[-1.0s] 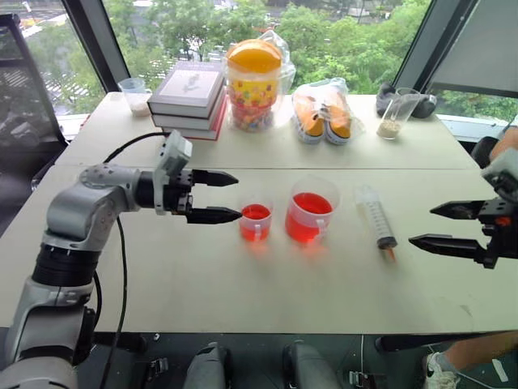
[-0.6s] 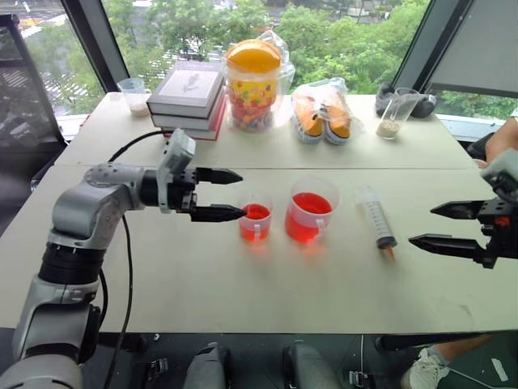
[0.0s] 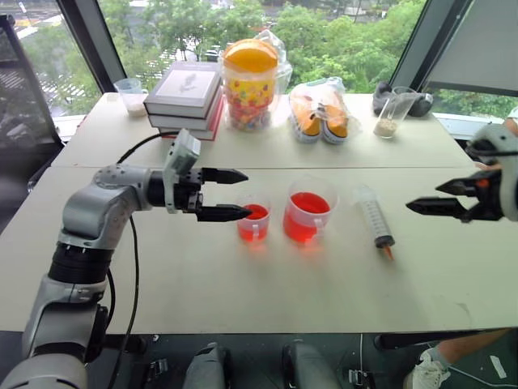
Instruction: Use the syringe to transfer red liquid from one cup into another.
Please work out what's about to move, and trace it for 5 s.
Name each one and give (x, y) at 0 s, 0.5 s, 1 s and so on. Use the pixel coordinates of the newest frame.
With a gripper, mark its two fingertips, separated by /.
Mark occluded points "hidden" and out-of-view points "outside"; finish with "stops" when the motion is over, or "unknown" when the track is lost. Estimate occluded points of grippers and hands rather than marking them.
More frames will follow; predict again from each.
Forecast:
clear plastic syringe: (376, 219) (377, 218) (381, 214) (371, 146) (351, 104) (323, 178) (320, 179) (317, 182) (319, 179) (319, 173) (317, 169)
left gripper: (248, 178)/(253, 212) (255, 180)/(260, 215) (258, 182)/(266, 217) (257, 167)/(263, 201) (260, 152)/(265, 186) (289, 137)/(292, 172) (318, 138)/(321, 172) (332, 152)/(334, 163) (334, 147)/(336, 151) (334, 137)/(337, 141) (328, 133)/(330, 139)
right gripper: (405, 205)/(435, 189) (379, 210)/(395, 199) (362, 208)/(368, 202) (353, 138)/(371, 133) (333, 94)/(359, 91) (308, 170)/(333, 165) (304, 177)/(330, 168) (300, 176)/(327, 169) stops

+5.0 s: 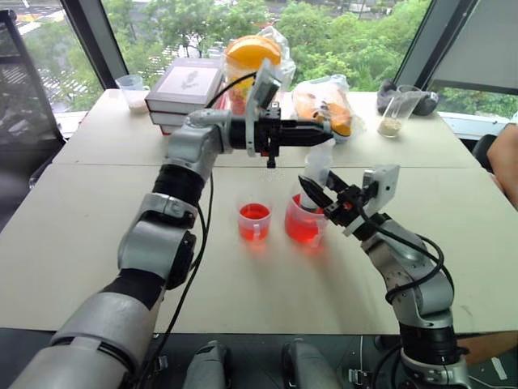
clear plastic syringe: (317, 170) (321, 152) (290, 101) (257, 156) (260, 161) (259, 161) (255, 161) (257, 162) (275, 158) (329, 176) (383, 193)
left gripper: (331, 132)/(333, 136) (278, 148)/(281, 173) (225, 122)/(234, 143) (233, 109)/(242, 130) (253, 90)/(259, 112) (266, 101)/(270, 114) (264, 110)/(266, 116) (258, 118)/(261, 128) (252, 123)/(255, 144) (248, 145)/(252, 172) (244, 168)/(248, 200)
right gripper: (298, 176)/(325, 169) (302, 154)/(330, 147) (267, 108)/(298, 99) (240, 160)/(265, 149) (243, 166)/(268, 155) (241, 166)/(266, 154) (237, 163)/(262, 151) (239, 157)/(265, 147) (258, 152)/(282, 143) (312, 167)/(330, 157) (366, 181)/(377, 171)

